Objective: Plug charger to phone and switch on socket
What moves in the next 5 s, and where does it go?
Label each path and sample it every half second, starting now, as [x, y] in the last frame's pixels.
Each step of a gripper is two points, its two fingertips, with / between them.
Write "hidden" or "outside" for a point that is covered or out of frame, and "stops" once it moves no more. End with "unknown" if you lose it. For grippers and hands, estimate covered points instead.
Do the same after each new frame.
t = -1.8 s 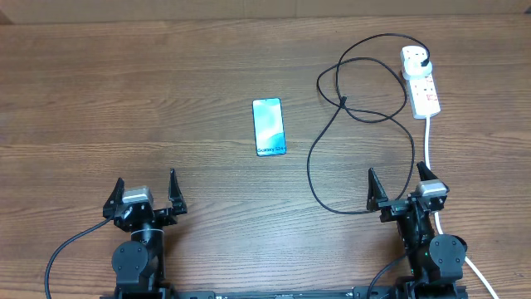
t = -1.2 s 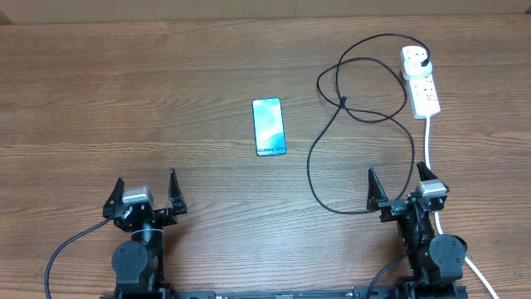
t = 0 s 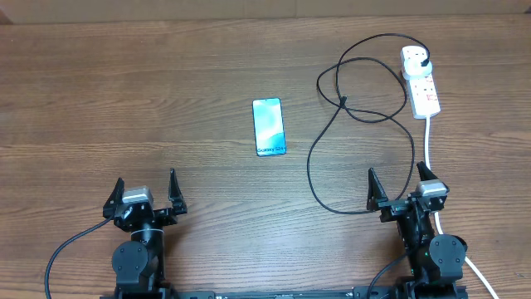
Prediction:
robot's left gripper: [123, 181]/[169, 173] [123, 181]/[169, 173] [123, 180]/[169, 173] [143, 161]/[194, 178] [125, 137]/[186, 161] [162, 90]/[210, 113] [196, 88]/[239, 87] [226, 112]/[271, 105] [240, 122]/[280, 119] [251, 132]/[287, 130] [250, 132]/[286, 129]

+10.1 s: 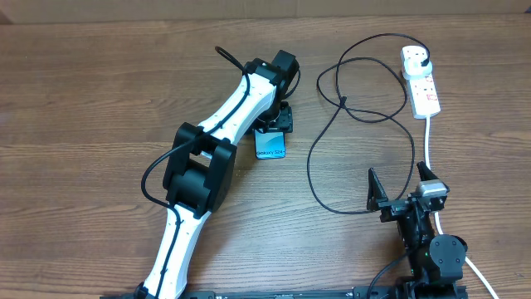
blue-screen Galaxy smartphone: [269, 130] [280, 126] [301, 128] [303, 134] stops
robot's left gripper: [255, 134]/[281, 132] [267, 131]/[294, 127] [282, 116]/[302, 98] [278, 117]/[304, 98] [284, 125]/[322, 128] [282, 121]/[319, 127] [286, 131]/[323, 138] [285, 130]/[321, 136] [282, 133]/[318, 140] stops

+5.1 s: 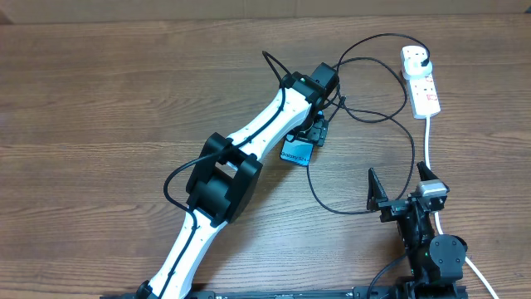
robot's left gripper: [284, 134]/[313, 141] [284, 135]/[310, 142] [284, 133]/[310, 140] [272, 125]/[300, 129] [285, 119]/[318, 123] [285, 113]/[321, 120] [275, 118]/[310, 125] [275, 117]/[310, 125] [272, 119]/[307, 128] [282, 116]/[318, 124] [275, 124]/[309, 133]

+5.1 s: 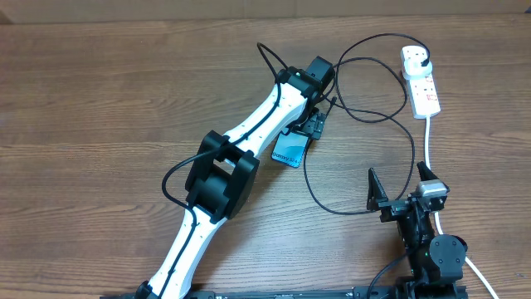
blue-screen Galaxy smartphone: [294, 139] [293, 139] [293, 140] [292, 140] [292, 140] [292, 140] [292, 140] [286, 138] [281, 126] [280, 109] [279, 91]
robot's left gripper: [274, 124]/[308, 133] [273, 127]/[307, 136] [268, 139]/[303, 148] [271, 138]/[302, 148] [276, 138]/[302, 147] [278, 138]/[302, 146] [278, 138]/[302, 145] [273, 139]/[296, 144] [266, 136]/[290, 139] [281, 138]/[303, 130] [282, 106]/[291, 81]

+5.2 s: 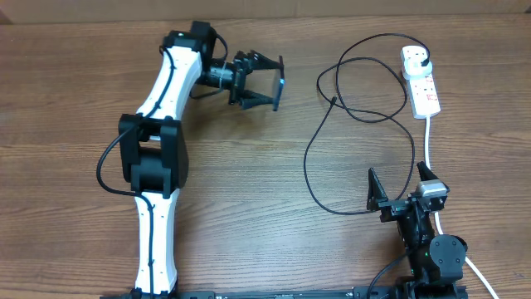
blue-screen Galaxy smartphone: [279, 84] [256, 79] [243, 76] [243, 76] [243, 76] [249, 81] [253, 85] hidden hidden hidden hidden
robot's left gripper: [276, 97]/[281, 69] [257, 89]/[258, 59] [244, 89]/[243, 59] [244, 89]/[243, 59] [245, 89]/[244, 59] [245, 89]/[244, 59] [257, 100]/[261, 72] [281, 109]/[289, 82] stops
robot's right gripper: [372, 171]/[417, 163] [372, 171]/[417, 163] [372, 168]/[418, 157] [368, 202]/[402, 163] [368, 134]/[409, 119] [313, 117]/[339, 114] [273, 99]/[316, 100] [273, 99]/[308, 106] [281, 100]/[305, 106] [281, 98]/[301, 103] [288, 98]/[299, 101]

